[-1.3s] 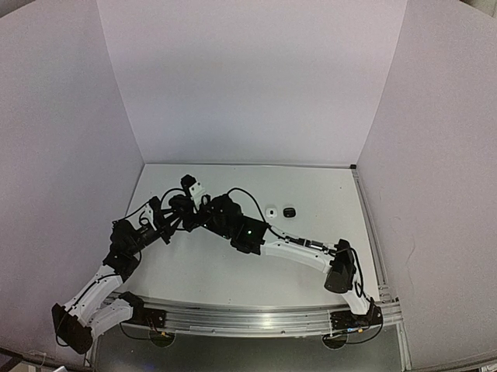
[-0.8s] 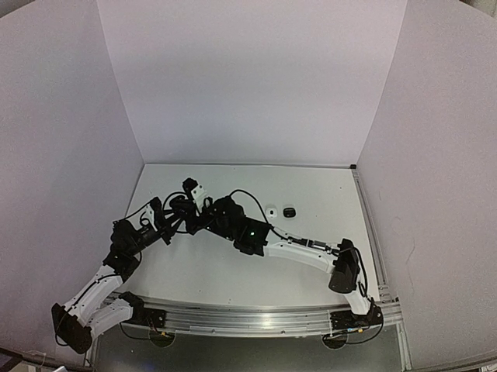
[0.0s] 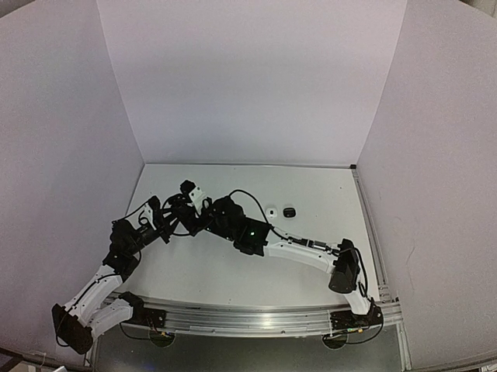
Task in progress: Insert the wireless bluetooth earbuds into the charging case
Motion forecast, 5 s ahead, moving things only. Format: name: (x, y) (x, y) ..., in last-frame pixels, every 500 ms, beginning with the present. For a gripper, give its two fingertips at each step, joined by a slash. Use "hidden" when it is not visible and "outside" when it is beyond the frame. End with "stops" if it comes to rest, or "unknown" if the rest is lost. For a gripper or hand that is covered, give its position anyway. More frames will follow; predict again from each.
black charging case: (175, 207) (179, 211) (181, 214) (186, 218) (189, 222) (188, 222) (188, 226) (188, 226) (194, 223) (221, 217) (248, 210)
left gripper: (174, 208)/(180, 216) (178, 212)/(185, 219) (181, 214)/(187, 222) (187, 220)/(191, 228) (190, 223)/(192, 232) (188, 222)/(192, 231) (190, 227)/(194, 237) (190, 226)/(194, 239) (188, 223)/(195, 247) (185, 227)/(195, 249) (182, 232)/(196, 252)
right gripper: (172, 208)/(169, 201) (176, 212)/(172, 204) (177, 214)/(173, 205) (180, 215)/(176, 207) (190, 224)/(189, 218) (193, 240)/(194, 235) (190, 232)/(190, 224) (185, 232)/(185, 224) (191, 229)/(191, 222) (220, 220)/(220, 214) (249, 212)/(250, 206)

